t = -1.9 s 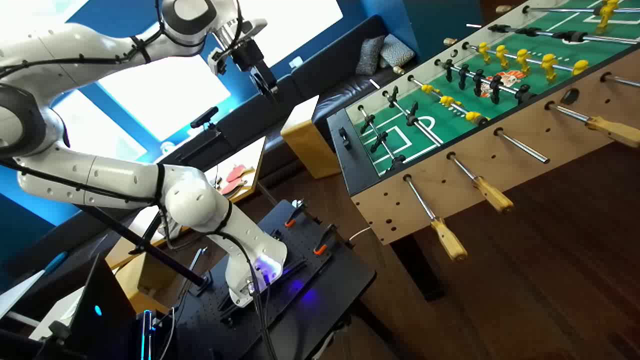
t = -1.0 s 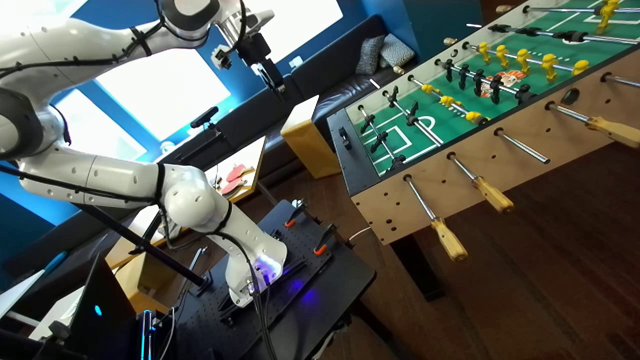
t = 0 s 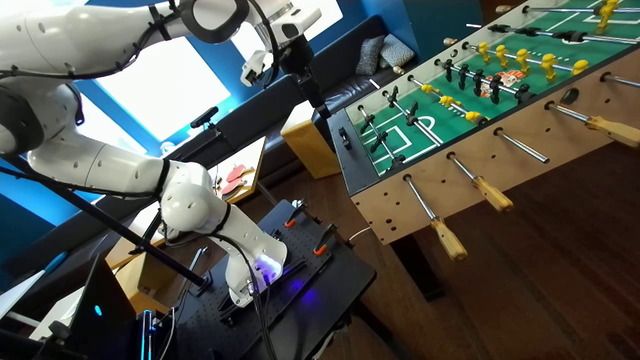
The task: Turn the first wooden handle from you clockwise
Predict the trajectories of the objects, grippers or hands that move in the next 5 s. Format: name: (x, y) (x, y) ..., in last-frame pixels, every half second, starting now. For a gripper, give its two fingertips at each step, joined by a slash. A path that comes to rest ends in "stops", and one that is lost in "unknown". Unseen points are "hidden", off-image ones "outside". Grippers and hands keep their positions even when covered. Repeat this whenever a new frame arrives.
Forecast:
gripper: (329, 116)/(323, 102) (342, 140)/(337, 116) (370, 181)/(367, 146) (384, 194)/(384, 159) (393, 201)/(393, 163) (417, 236)/(417, 194) (419, 236)/(419, 195) (430, 255)/(426, 215) (442, 281)/(434, 242) (441, 279)/(432, 241) (442, 278)/(428, 246)

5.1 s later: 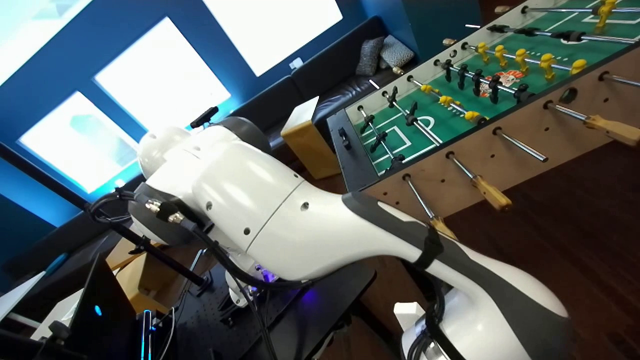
gripper: (443, 278)/(429, 246) (455, 271)/(442, 243) (454, 268)/(441, 242) (457, 261)/(444, 237) (460, 256)/(446, 233) (461, 251)/(447, 229) (455, 242)/(449, 232) (455, 242)/(449, 232) (453, 243)/(451, 232) stops

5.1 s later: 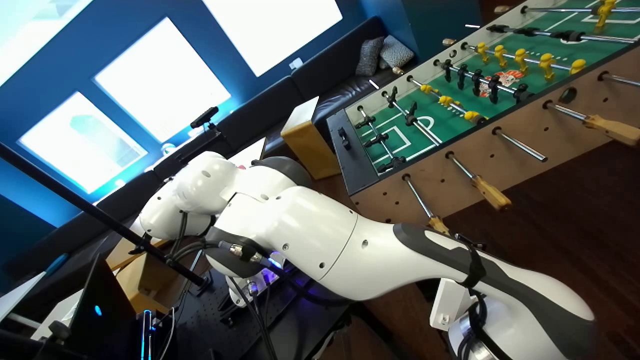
gripper: (449, 245)/(453, 233) (447, 245)/(454, 233) (445, 245)/(455, 234) (443, 245)/(455, 235) (441, 244)/(454, 235) (438, 242)/(453, 236) (437, 241)/(452, 237) (436, 239)/(450, 237) (434, 237)/(448, 238) stops

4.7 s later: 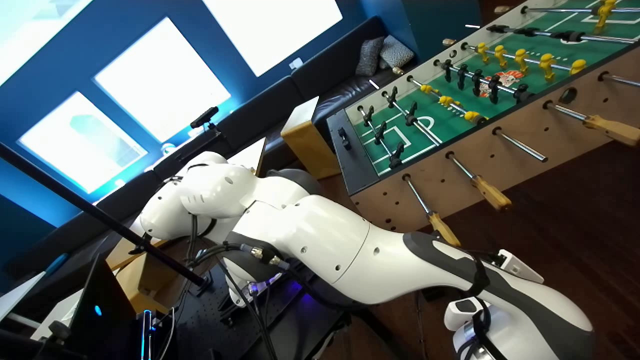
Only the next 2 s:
gripper: (435, 234)/(444, 239) (437, 232)/(442, 239) (438, 231)/(440, 239) (434, 225)/(438, 240) (426, 219)/(431, 235)

